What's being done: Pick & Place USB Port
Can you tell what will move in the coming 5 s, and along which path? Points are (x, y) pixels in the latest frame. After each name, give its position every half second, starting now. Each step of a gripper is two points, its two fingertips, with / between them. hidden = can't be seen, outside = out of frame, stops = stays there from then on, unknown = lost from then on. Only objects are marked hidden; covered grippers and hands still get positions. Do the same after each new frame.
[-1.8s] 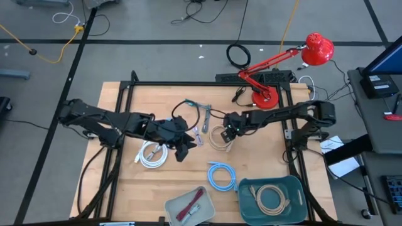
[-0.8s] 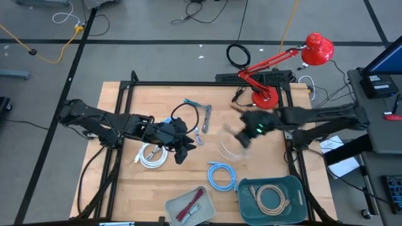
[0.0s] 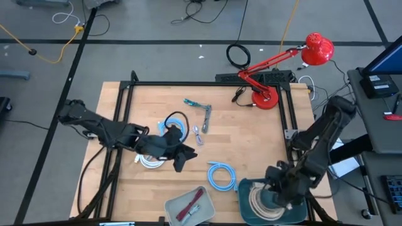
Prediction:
beige coiled cable: (268, 202) (259, 203) stops
robot's left gripper: (196, 150)/(198, 155) (196, 154)/(198, 158) (196, 151)/(198, 156) (195, 131)/(199, 134) (176, 94)/(180, 96) (180, 99)/(181, 103) (191, 92)/(192, 97) (194, 99)/(194, 103) (201, 94)/(203, 98) (202, 95)/(207, 94) (196, 104)/(197, 104)
robot's right gripper: (269, 189)/(269, 188) (262, 191)/(262, 190) (256, 193)/(258, 187) (242, 177)/(242, 170) (234, 137)/(234, 131) (227, 126)/(229, 121) (227, 127)/(229, 122) (227, 124)/(229, 119) (226, 126)/(229, 122) stops

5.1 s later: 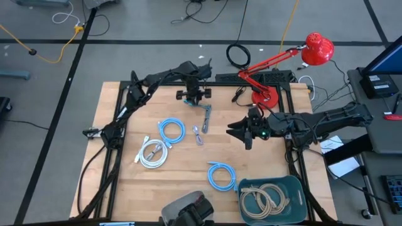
gray plastic tray: (187, 210) (186, 207) (186, 208) (186, 208) (186, 208) (186, 208) (186, 208) (186, 208) (185, 208) (181, 205) (175, 200)
maroon bundled cable: hidden hidden hidden hidden hidden (189, 215) (189, 215) (189, 215) (189, 215) (186, 212) (180, 204)
robot's left gripper: (194, 105)/(196, 105) (195, 99)/(199, 99) (203, 91)/(204, 91) (208, 132)/(208, 132) (224, 162)/(224, 162) (223, 175)/(223, 175) (216, 205)/(216, 205) (199, 220)/(199, 220) (174, 218)/(174, 218) (160, 207)/(160, 207) (153, 201)/(153, 201)
robot's right gripper: (226, 130)/(228, 126) (226, 131)/(228, 126) (226, 130)/(228, 126) (227, 135)/(228, 130) (253, 168)/(249, 162) (272, 163)/(266, 156) stops

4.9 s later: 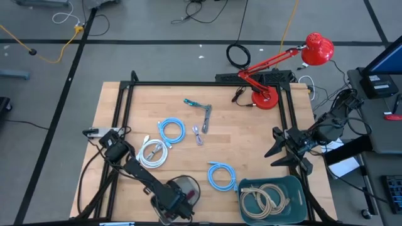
gray plastic tray: (175, 200) (172, 197) (170, 195) (168, 195) (165, 194) (155, 193) stops
maroon bundled cable: (181, 205) (177, 200) (175, 198) (174, 198) (170, 197) (158, 193) stops
pale mint bundled cable: hidden hidden (178, 203) (177, 203) (174, 202) (166, 197) stops
robot's left gripper: (155, 202)/(155, 202) (150, 199)/(150, 199) (165, 197)/(165, 197) (165, 195)/(165, 195) (140, 207)/(140, 207) (142, 198)/(142, 198) (172, 167)/(172, 167) (195, 120)/(195, 120) (192, 96)/(192, 96) (190, 91)/(191, 94) (195, 95)/(196, 103)
robot's right gripper: (271, 164)/(265, 157) (271, 164)/(265, 157) (270, 165)/(264, 157) (269, 165)/(264, 158) (269, 165)/(264, 158) (267, 163)/(262, 156) (264, 165)/(259, 158) (258, 163)/(254, 156) (245, 145)/(244, 138) (236, 145)/(236, 139) (236, 145)/(236, 138)

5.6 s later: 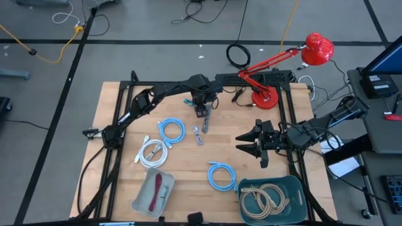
teal bundled cable: (195, 104) (195, 104) (193, 106) (191, 108) (187, 127) (186, 133) (185, 135) (185, 135) (185, 135) (187, 132) (176, 137)
robot's left gripper: (197, 103)/(198, 110) (198, 101)/(200, 108) (199, 104)/(199, 104) (193, 100)/(193, 100) (180, 131)/(180, 131) (187, 124)/(189, 127) (187, 128)/(189, 137) (184, 129)/(187, 137) (183, 134)/(184, 139) (186, 136)/(186, 136) (177, 125)/(177, 126)
robot's right gripper: (236, 145)/(236, 139) (236, 146)/(236, 139) (236, 147)/(236, 140) (236, 147)/(236, 140) (236, 146)/(236, 140) (237, 149)/(236, 143) (239, 155)/(238, 149) (240, 154)/(239, 148) (240, 153)/(239, 146) (238, 152)/(238, 146) (235, 154)/(234, 148)

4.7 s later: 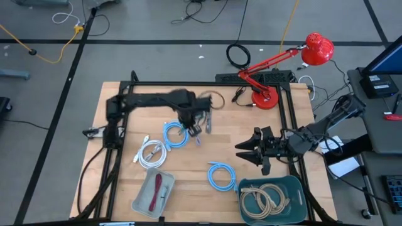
teal bundled cable: (188, 126) (168, 144) (164, 168) (160, 191) stops
blue coiled cable: (222, 176) (222, 176) (222, 176) (222, 176) (222, 176) (222, 176) (222, 176) (222, 176) (222, 175) (235, 182) (247, 190)
robot's left gripper: (186, 127)/(187, 128) (170, 142)/(171, 143) (153, 183)/(154, 183) (156, 199)/(156, 199) (153, 197)/(159, 201) (169, 172)/(173, 174) (173, 154)/(175, 157) (173, 158)/(175, 162) stops
robot's right gripper: (236, 154)/(235, 147) (236, 155)/(235, 149) (241, 167)/(238, 161) (241, 167)/(238, 160) (241, 168)/(238, 161) (235, 155)/(235, 150) (225, 154)/(229, 146) (226, 168)/(229, 159) (228, 168)/(231, 161) (215, 149)/(215, 148) (247, 169)/(248, 167)

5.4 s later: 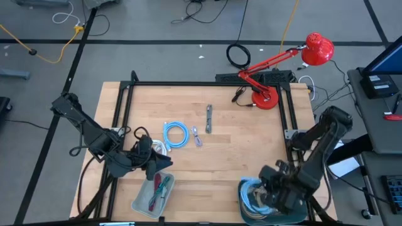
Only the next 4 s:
robot's left gripper: (172, 159)/(174, 164) (173, 160)/(175, 163) (175, 157)/(177, 161) (180, 133)/(184, 135) (200, 122)/(204, 123) (211, 109)/(213, 109) (208, 114)/(213, 116) (205, 118)/(211, 120) (209, 121)/(209, 122)
robot's right gripper: (264, 182)/(264, 181) (264, 195)/(265, 193) (263, 196)/(266, 190) (252, 170)/(257, 164) (250, 144)/(254, 139) (257, 137)/(260, 131) (261, 134)/(264, 128) (262, 139)/(264, 131) (262, 140)/(264, 133)

